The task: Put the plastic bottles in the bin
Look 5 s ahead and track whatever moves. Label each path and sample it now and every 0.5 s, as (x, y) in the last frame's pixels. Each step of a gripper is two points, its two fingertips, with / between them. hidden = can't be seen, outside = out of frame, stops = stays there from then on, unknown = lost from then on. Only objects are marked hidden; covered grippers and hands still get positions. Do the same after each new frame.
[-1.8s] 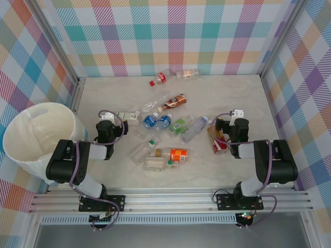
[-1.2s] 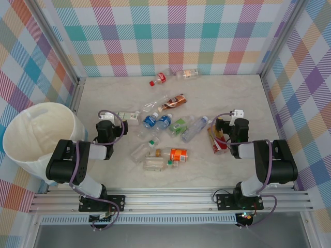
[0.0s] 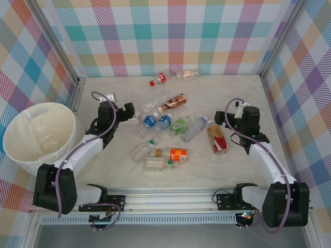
gold and red label bottle: (217, 138) (217, 138) (209, 134) (200, 128) (189, 128) (176, 130) (162, 133) (124, 120) (74, 114) hidden hidden
robot's left gripper: (111, 109)/(129, 105) (126, 127)/(141, 121) (124, 134)/(139, 128) (140, 130)/(151, 123) (152, 121)/(160, 117) (152, 124)/(159, 121) (152, 120)/(156, 118) (117, 100)/(122, 99) (46, 100)/(54, 97) (29, 114)/(37, 109) (40, 123)/(46, 118)
robot's right gripper: (219, 113)/(235, 116) (212, 135)/(228, 141) (210, 144)/(225, 148) (205, 137)/(216, 138) (176, 146)/(183, 142) (165, 149)/(170, 144) (164, 148)/(172, 140) (192, 130)/(209, 126) (206, 129)/(224, 132) (202, 131)/(221, 133) (194, 128)/(213, 128)

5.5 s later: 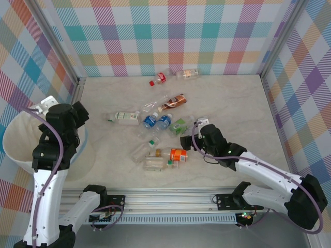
orange label bottle: (173, 154) (173, 154) (173, 154) (172, 154) (172, 151) (170, 141) (166, 134) (161, 133) (160, 133) (158, 131) (153, 126)
robot's left gripper: (51, 120)/(74, 106) (98, 104)/(116, 97) (123, 107)/(136, 102) (132, 125)/(145, 117) (127, 129)/(140, 121) (131, 126)/(144, 117) (146, 125)/(156, 119) (154, 126)/(161, 122) (154, 126)/(160, 123) (154, 125)/(159, 122) (140, 110)/(146, 107)
robot's right gripper: (183, 137)/(201, 132) (176, 154)/(190, 144) (179, 159)/(186, 146) (181, 162)/(184, 148) (180, 159)/(182, 149) (177, 150)/(181, 141) (166, 145)/(172, 138) (158, 145)/(164, 139) (158, 147)/(163, 141) (156, 149)/(165, 138) (173, 139)/(187, 130)

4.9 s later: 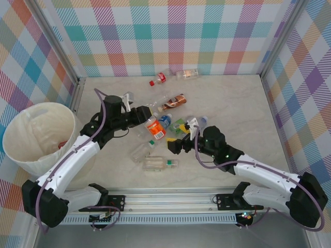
orange label bottle: (153, 126) hidden hidden hidden hidden (44, 146) (44, 147) (44, 150) stops
robot's left gripper: (145, 115)/(151, 112) (124, 103)/(132, 101) (82, 89)/(93, 86) (33, 99)/(45, 93) (28, 138)/(33, 129) (34, 149)/(41, 130) (37, 135)/(48, 114) (49, 117)/(62, 99) (83, 103)/(96, 93) (121, 109)/(133, 105) (133, 117)/(145, 112)
robot's right gripper: (167, 139)/(179, 127) (188, 133)/(204, 136) (195, 134)/(211, 140) (186, 126)/(202, 129) (178, 127)/(195, 128) (178, 129)/(196, 130) (179, 131)/(196, 133) (186, 133)/(202, 141) (186, 132)/(199, 141) (184, 132)/(196, 140) (186, 133)/(195, 139)

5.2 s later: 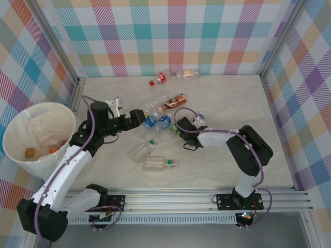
bluish clear bottle without label: (194, 127) (197, 127) (190, 126) (172, 125) (159, 125) (156, 124) (155, 124) (149, 126) (126, 119) (97, 116) hidden
robot's left gripper: (133, 120)/(146, 115) (140, 122)/(152, 117) (149, 124)/(160, 117) (155, 125)/(166, 119) (158, 121)/(169, 115) (158, 120)/(165, 116) (157, 119)/(163, 116) (147, 115)/(154, 113) (119, 105)/(129, 104) (86, 98)/(99, 98) (42, 101)/(59, 98)
robot's right gripper: (186, 132)/(194, 137) (191, 136)/(199, 139) (186, 136)/(194, 138) (168, 139)/(175, 138) (157, 140)/(163, 138) (155, 139)/(160, 137) (151, 142)/(161, 138) (168, 132)/(183, 130) (192, 132)/(206, 140) (195, 132)/(209, 141) (192, 126)/(206, 135)

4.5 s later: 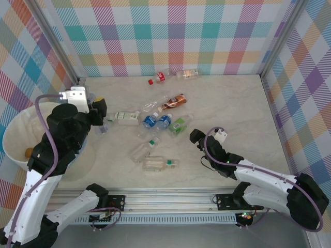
robot's left gripper: (87, 98)/(100, 98) (43, 101)/(60, 98) (25, 110)/(43, 105) (35, 118)/(48, 112) (25, 132)/(46, 116) (31, 129)/(51, 112) (56, 114)/(77, 102) (98, 107)/(116, 100) (116, 115)/(130, 110) stops
robot's right gripper: (195, 132)/(209, 141) (192, 126)/(206, 135) (185, 121)/(200, 128) (180, 122)/(196, 127) (180, 124)/(196, 129) (173, 132)/(189, 131) (166, 152)/(177, 139) (169, 165)/(173, 150) (168, 173)/(167, 158) (169, 169)/(167, 159) (169, 166)/(168, 159)

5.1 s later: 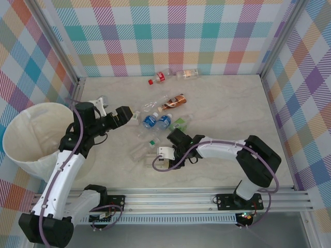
square clear bottle with cream label and green band: (160, 161) (157, 142) (153, 136) (150, 130) (148, 129) (143, 125) (123, 111) (102, 101) hidden hidden (36, 146)
robot's left gripper: (119, 118)/(132, 111) (133, 120)/(144, 115) (141, 123)/(153, 120) (144, 126)/(156, 123) (146, 125)/(153, 123) (144, 123)/(152, 121) (126, 105)/(136, 105) (78, 88)/(94, 86) (32, 101)/(47, 94) (20, 131)/(34, 122) (7, 128)/(31, 112)
robot's right gripper: (169, 165)/(169, 158) (163, 153)/(166, 146) (158, 143)/(163, 138) (150, 141)/(154, 136) (147, 143)/(152, 137) (147, 144)/(159, 130) (166, 133)/(184, 128) stops

